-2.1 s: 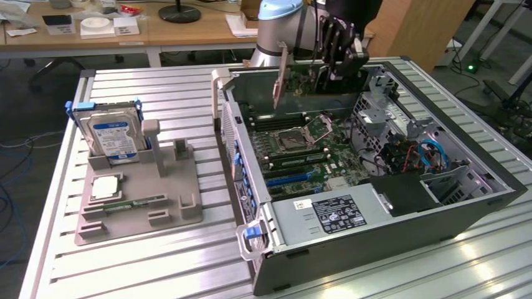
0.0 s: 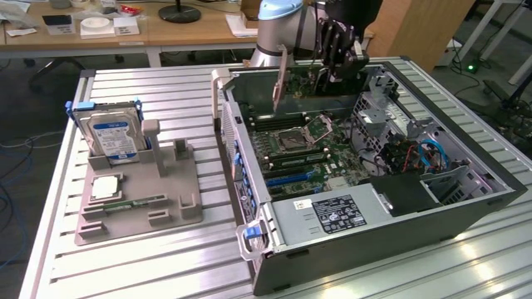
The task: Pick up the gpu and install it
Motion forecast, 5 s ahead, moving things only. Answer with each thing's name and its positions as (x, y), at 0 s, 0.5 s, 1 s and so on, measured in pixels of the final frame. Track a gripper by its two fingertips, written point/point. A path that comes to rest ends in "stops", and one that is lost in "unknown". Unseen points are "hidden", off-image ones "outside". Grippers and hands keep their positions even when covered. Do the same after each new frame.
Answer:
graphics card with metal bracket: (320, 81) (320, 82) (320, 84) (319, 86) (319, 88) (320, 92) (320, 93) (319, 94) (318, 95) stops
gripper: (324, 85)/(327, 91) (323, 88)/(327, 94) (322, 89)/(326, 96) (321, 89)/(325, 96) (321, 91)/(325, 98) (323, 94)/(326, 101) (323, 95)/(327, 102) (323, 95)/(326, 102) (321, 96)/(325, 103) stops

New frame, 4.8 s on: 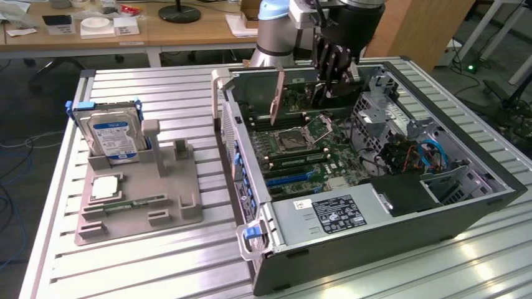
graphics card with metal bracket: (316, 97) (317, 99) (317, 102) (318, 104) (318, 106) (317, 107) (317, 109) (317, 111) (317, 113) stops
gripper: (320, 98)/(323, 105) (321, 101)/(325, 108) (322, 104)/(326, 111) (322, 105)/(326, 112) (322, 107)/(325, 114) (321, 109)/(325, 116) (321, 110)/(324, 117) (321, 112)/(324, 119) (321, 115)/(325, 122) stops

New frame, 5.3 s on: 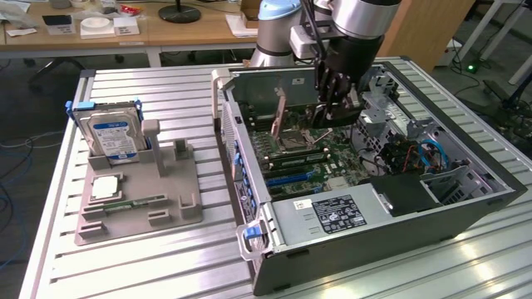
graphics card with metal bracket: (315, 117) (314, 119) (314, 120) (313, 122) (312, 123) (311, 125) (311, 127) (310, 128) (310, 130) stops
gripper: (320, 118)/(324, 125) (319, 119)/(322, 126) (318, 121)/(322, 128) (318, 123)/(322, 130) (317, 124)/(321, 132) (316, 126)/(320, 133) (316, 127)/(319, 135) (315, 129)/(319, 136) (314, 130)/(318, 138) stops

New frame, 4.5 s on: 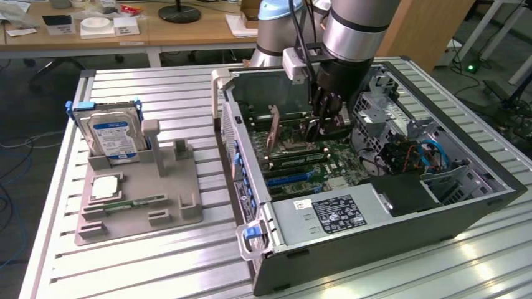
graphics card with metal bracket: (309, 131) (309, 133) (309, 134) (308, 135) (308, 135) (308, 135) (308, 137) (307, 140) (305, 143) (303, 146) (303, 147)
gripper: (314, 132)/(317, 139) (315, 134)/(318, 141) (314, 135)/(318, 142) (314, 135)/(318, 142) (314, 135)/(318, 142) (314, 135)/(318, 142) (314, 135)/(317, 143) (313, 138)/(316, 146) (309, 141)/(312, 149) (308, 145)/(311, 152) (308, 147)/(311, 155)

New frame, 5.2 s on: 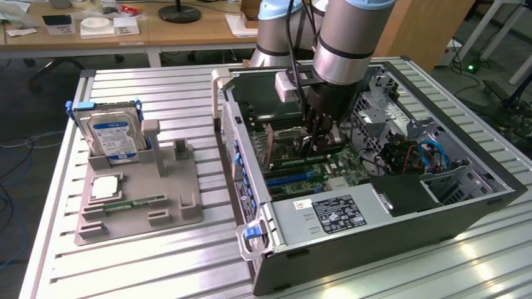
graphics card with metal bracket: (303, 147) (301, 148) (300, 150) (298, 151) (297, 152) (296, 154) (295, 155) (295, 157) stops
gripper: (308, 147)/(311, 155) (305, 148)/(309, 156) (304, 151)/(308, 158) (303, 152)/(306, 159) (303, 154)/(306, 161) (302, 155)/(305, 162) (300, 156)/(303, 163) (301, 158)/(304, 165) (300, 159)/(303, 166) stops

